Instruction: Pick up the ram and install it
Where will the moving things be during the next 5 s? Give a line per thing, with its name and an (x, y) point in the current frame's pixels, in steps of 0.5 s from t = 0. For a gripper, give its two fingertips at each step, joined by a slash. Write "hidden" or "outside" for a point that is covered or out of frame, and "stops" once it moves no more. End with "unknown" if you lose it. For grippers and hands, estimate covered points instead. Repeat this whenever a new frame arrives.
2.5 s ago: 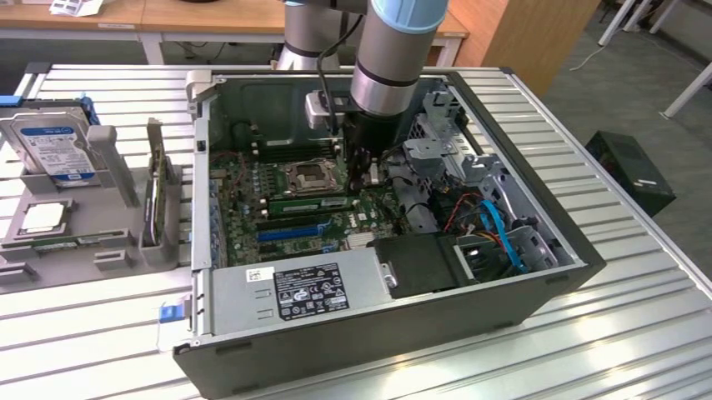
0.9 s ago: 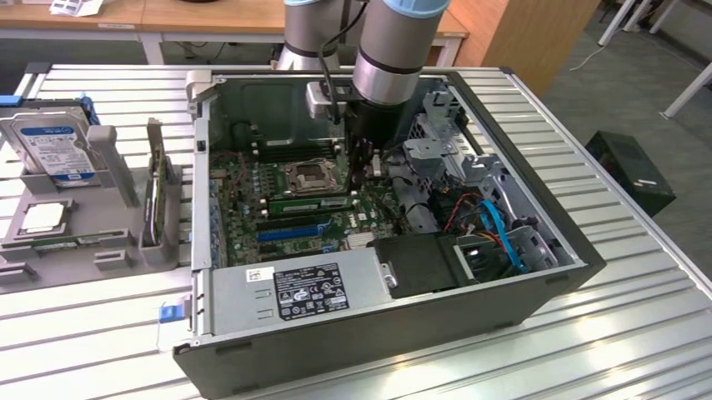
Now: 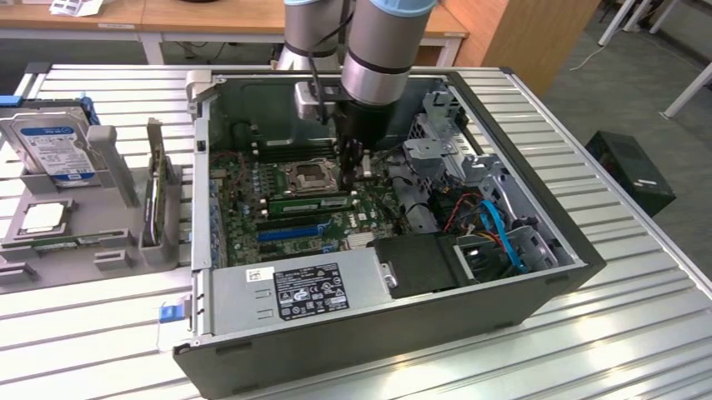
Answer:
black robot gripper: (345, 191)/(345, 187) (334, 192)/(334, 187) (324, 192)/(324, 188) (314, 193)/(314, 189) (306, 194)/(306, 189) (300, 194)/(300, 190) (296, 195)/(296, 190) stops

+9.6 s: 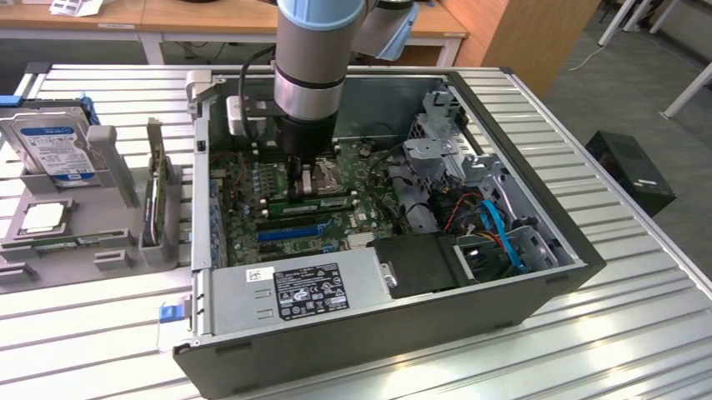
black robot gripper: (295, 203)/(295, 199) (295, 204)/(295, 199) (295, 204)/(295, 199) (295, 204)/(295, 200) (295, 204)/(295, 200) (295, 204)/(295, 200) (295, 201)/(295, 196) (296, 194)/(296, 190) (296, 187)/(296, 183) (296, 180)/(296, 175) (297, 173)/(297, 168)

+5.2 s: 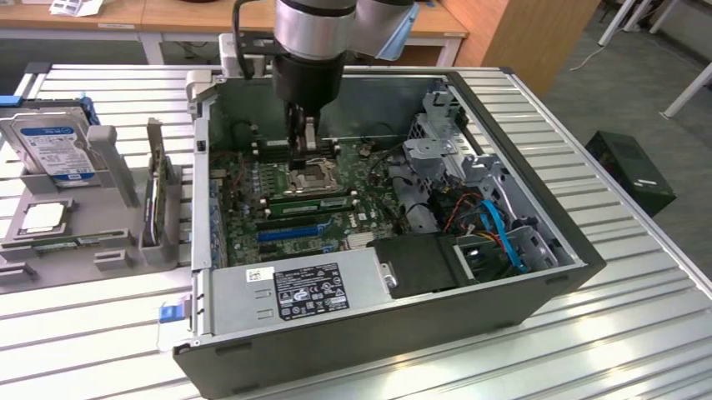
black robot gripper: (297, 170)/(297, 166) (298, 162)/(298, 158) (298, 155)/(298, 151) (298, 148)/(298, 144) (299, 145)/(299, 140) (301, 143)/(301, 139) (304, 142)/(304, 138) (308, 141)/(308, 136) (314, 140)/(314, 136) (320, 140)/(320, 136) (325, 140)/(325, 136)

